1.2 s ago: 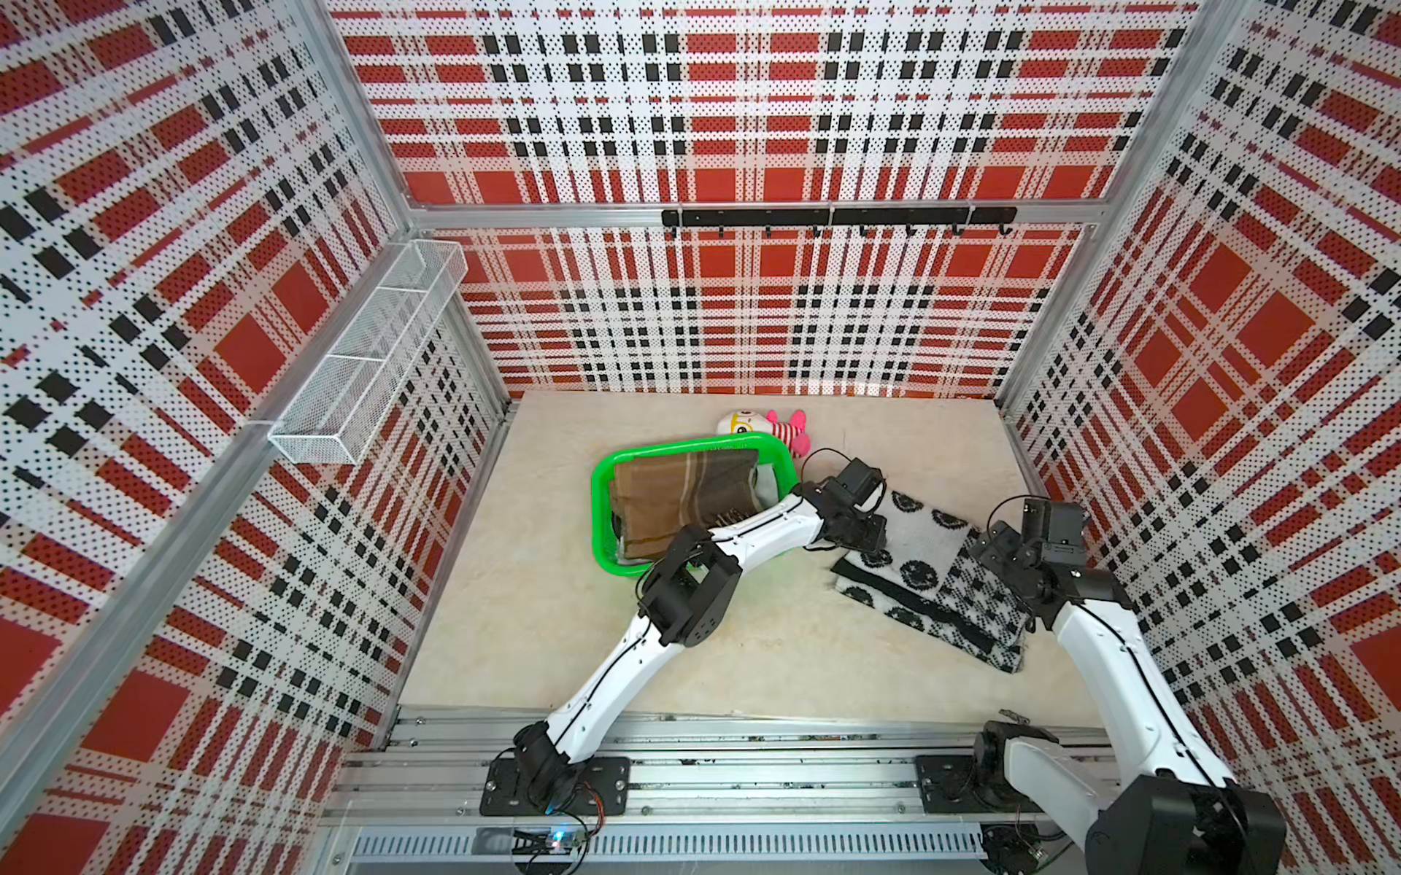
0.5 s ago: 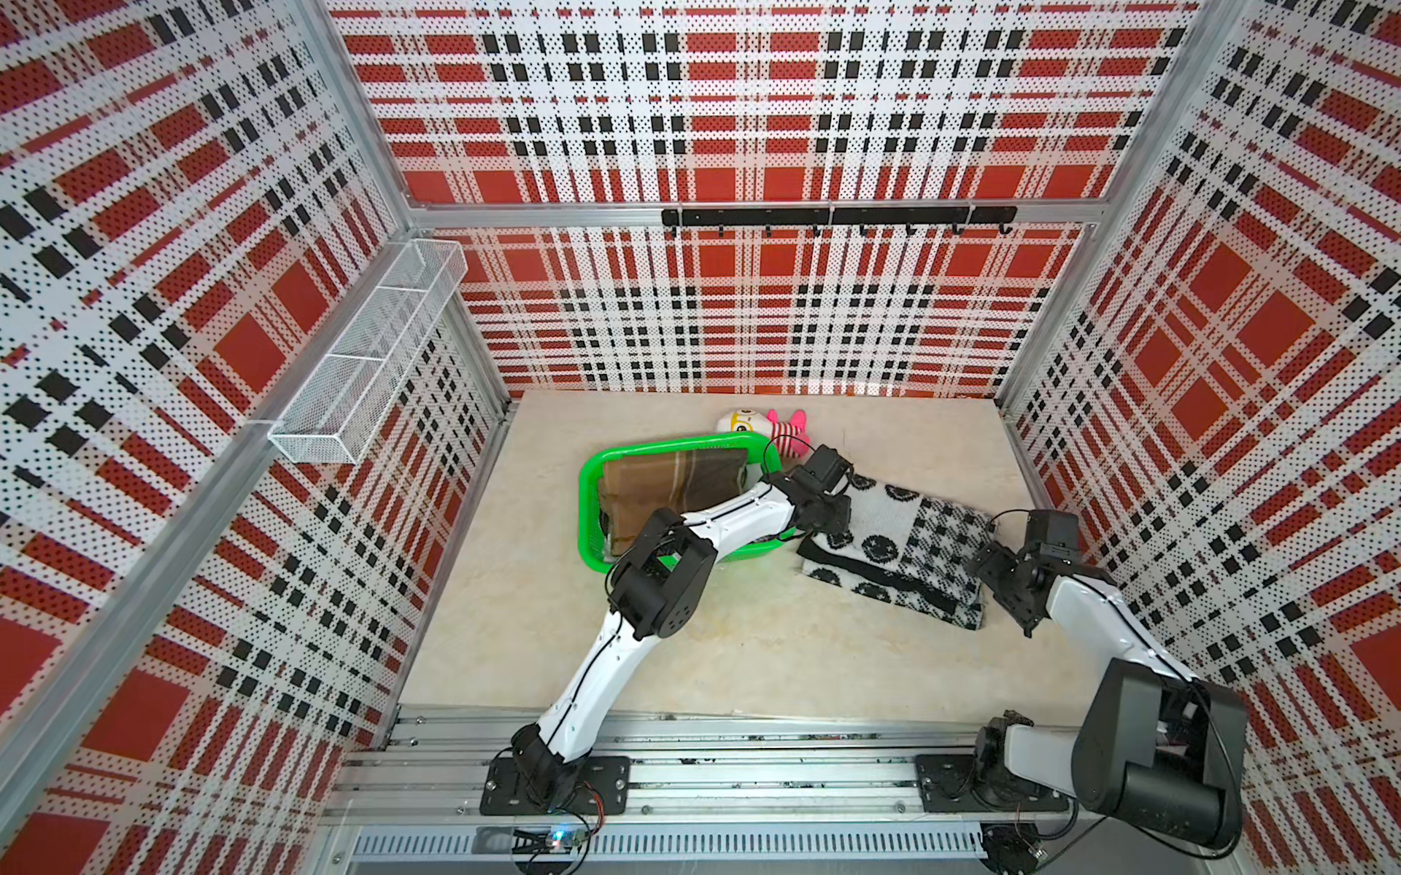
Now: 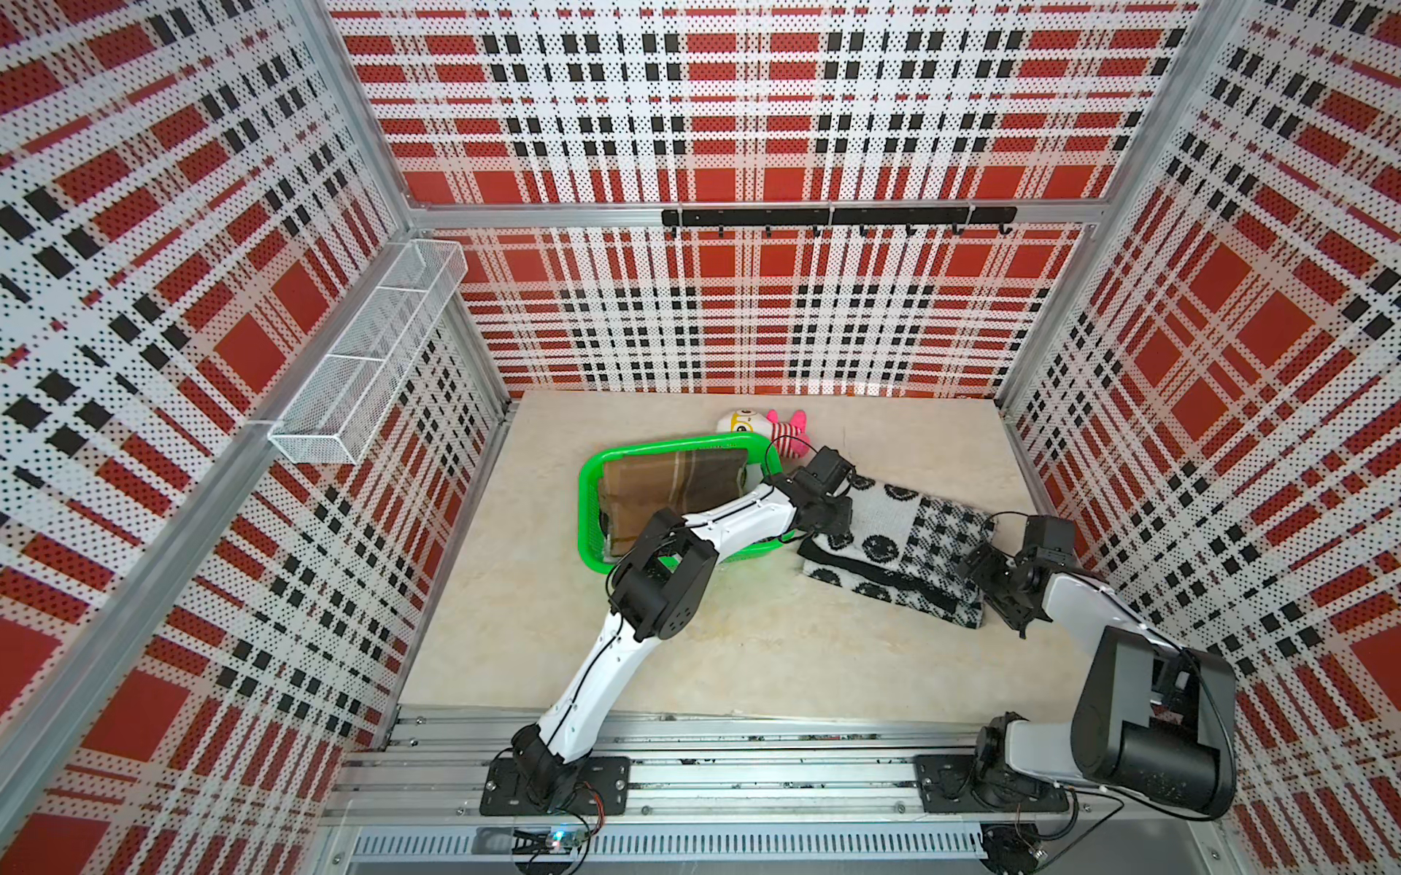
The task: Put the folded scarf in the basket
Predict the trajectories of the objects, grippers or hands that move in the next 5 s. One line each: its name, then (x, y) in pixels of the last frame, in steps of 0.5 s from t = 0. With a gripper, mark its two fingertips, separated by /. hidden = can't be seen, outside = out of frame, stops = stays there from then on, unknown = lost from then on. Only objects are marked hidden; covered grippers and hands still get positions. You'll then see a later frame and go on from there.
black and white patterned folded scarf: (897, 551) (900, 551) (909, 547) (905, 517) (806, 458) (684, 460) (679, 489) (683, 487) (691, 498) (731, 506) (742, 507)
green plastic basket: (683, 501) (683, 501) (683, 501) (683, 502) (685, 505) (685, 505) (685, 505) (686, 506) (693, 508) (732, 512) (744, 514)
robot's left gripper: (840, 521)/(844, 522) (844, 521)/(847, 521) (862, 522)/(865, 522) (870, 486)/(874, 487) (755, 435)/(759, 435) (605, 466)/(609, 464) (611, 476)/(615, 474) (613, 478)/(616, 476) (609, 507)/(626, 497) (653, 500)/(683, 488) (563, 465)/(608, 430)
robot's right gripper: (958, 567)/(992, 604) (955, 555)/(983, 585) (965, 569)/(966, 571) (968, 516)/(971, 518) (846, 435)/(848, 436) (730, 445)/(733, 446) (738, 479)/(740, 481) (744, 466)/(746, 467) (746, 494)/(770, 501) (791, 509)/(827, 521) (858, 444)/(910, 466)

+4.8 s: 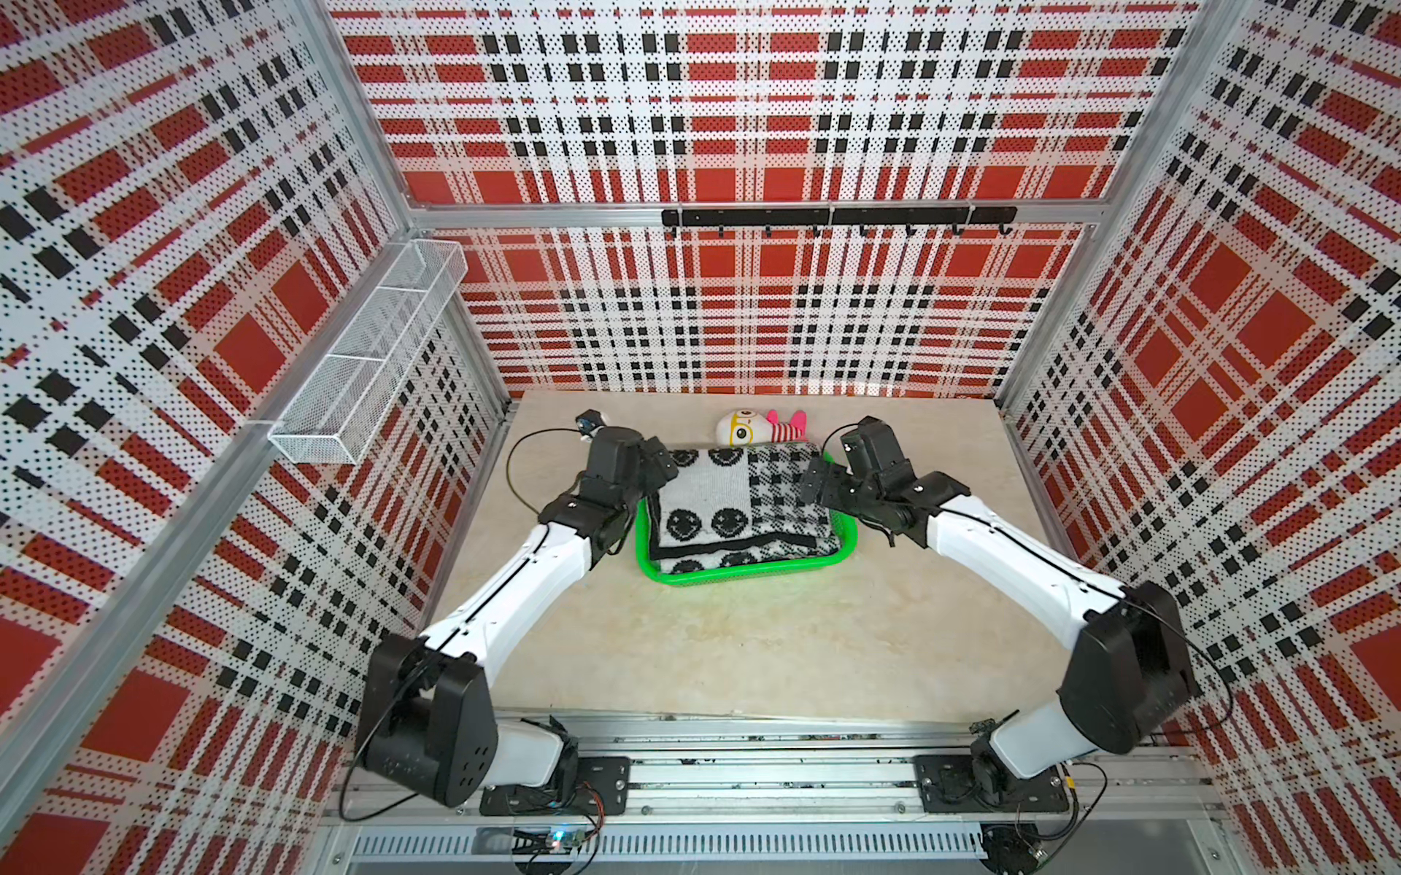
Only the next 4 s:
robot's left gripper: (620, 474)/(663, 449) (550, 500)/(599, 467) (513, 501)/(564, 478) (524, 518)/(576, 497) (530, 499)/(582, 481) (522, 529)/(576, 508) stops
robot's right gripper: (804, 480)/(853, 496) (948, 459)/(1001, 491) (952, 483)/(1004, 508) (939, 478)/(993, 494) (939, 476)/(995, 488) (929, 506)/(984, 515) (926, 510)/(980, 519) stops

